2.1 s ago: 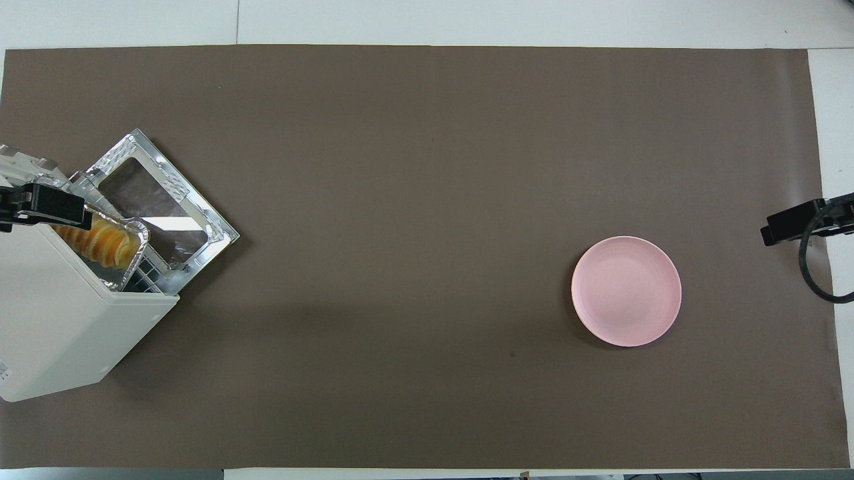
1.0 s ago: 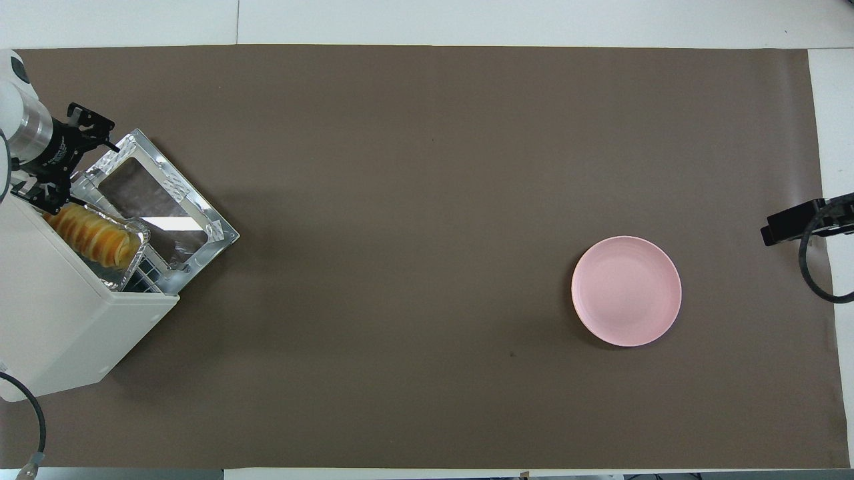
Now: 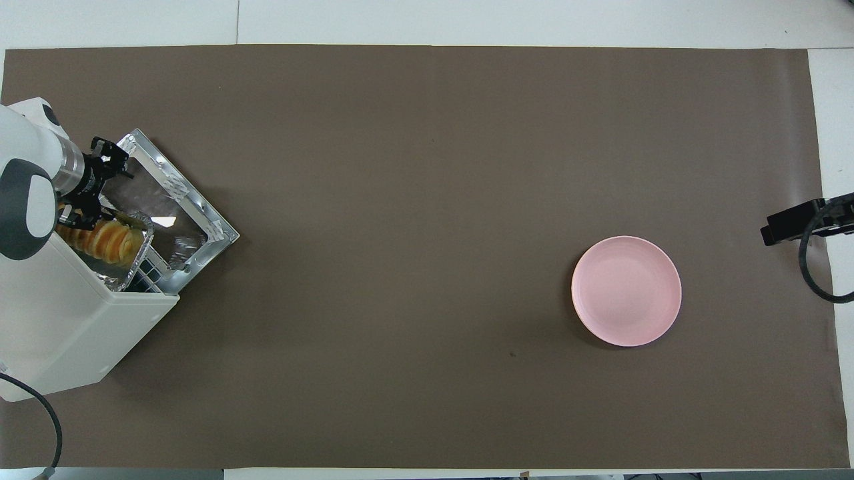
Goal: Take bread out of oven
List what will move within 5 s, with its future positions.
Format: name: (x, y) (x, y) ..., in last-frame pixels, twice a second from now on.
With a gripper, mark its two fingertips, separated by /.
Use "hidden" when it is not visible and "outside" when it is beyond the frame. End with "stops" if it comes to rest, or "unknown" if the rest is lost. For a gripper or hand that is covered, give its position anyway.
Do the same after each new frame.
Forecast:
foil tray: (93, 237) (105, 220) (213, 200) (344, 186) (407, 212) (421, 223) (427, 228) stops
golden ridged bread: (97, 235) (111, 211) (220, 192) (348, 185) (411, 212) (425, 223) (431, 228) (431, 228) (431, 228) (433, 226) (436, 222)
robot's left gripper: (117, 174)/(98, 215) (113, 189)/(112, 191) (234, 137)/(233, 137) (384, 197)/(383, 197) (435, 219)/(434, 219) (457, 225)/(444, 226) (398, 153)/(345, 171) (108, 143)/(42, 173) (34, 219)/outside (41, 229)/outside (57, 230)/outside
robot's right gripper: (844, 225)/(769, 236) (844, 225)/(769, 236) (844, 225)/(769, 236) (843, 225)/(769, 236) (842, 225)/(768, 236) (837, 226)/(763, 238) (774, 220)/(703, 232) (585, 209)/(527, 216) (491, 201)/(442, 203) (478, 206)/(444, 209) (460, 207)/(458, 207)

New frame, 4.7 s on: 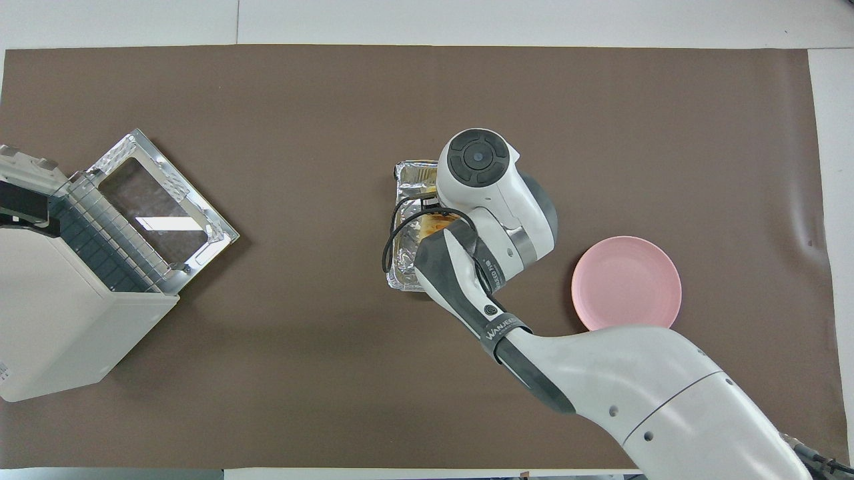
foil tray: (427, 227) (431, 220) (530, 168) (576, 159) (595, 160) stops
golden ridged bread: (434, 225) (439, 219) (538, 169) (582, 159) (598, 160) (596, 161) (596, 161) (619, 168) (627, 216) (622, 283) (622, 295)
robot's left gripper: (46, 229)/outside (71, 233)/outside (70, 245)/outside stops
robot's right gripper: (467, 207)/(450, 209) (465, 201)/(462, 201) (564, 143)/(561, 144) (627, 134)/(624, 134) (629, 136)/(607, 141) (622, 132)/(576, 146) (604, 147)/(571, 158) (601, 156)/(593, 159) (630, 199)/(620, 202) (622, 273)/(613, 275) (615, 291)/(607, 293)

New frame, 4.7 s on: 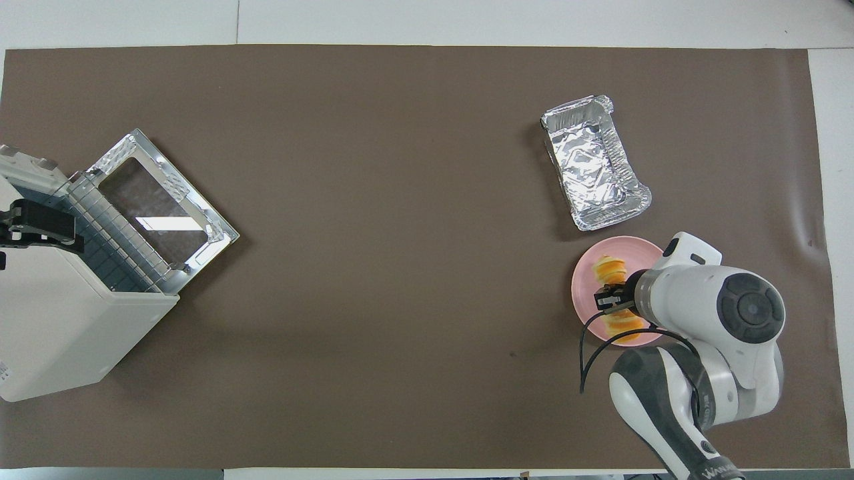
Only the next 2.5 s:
robot's right gripper: (617, 286)/(608, 288) (624, 292)/(606, 297) (724, 251)/(662, 263) (825, 251)/(750, 265) (846, 247)/(770, 261) (847, 246)/(772, 260)

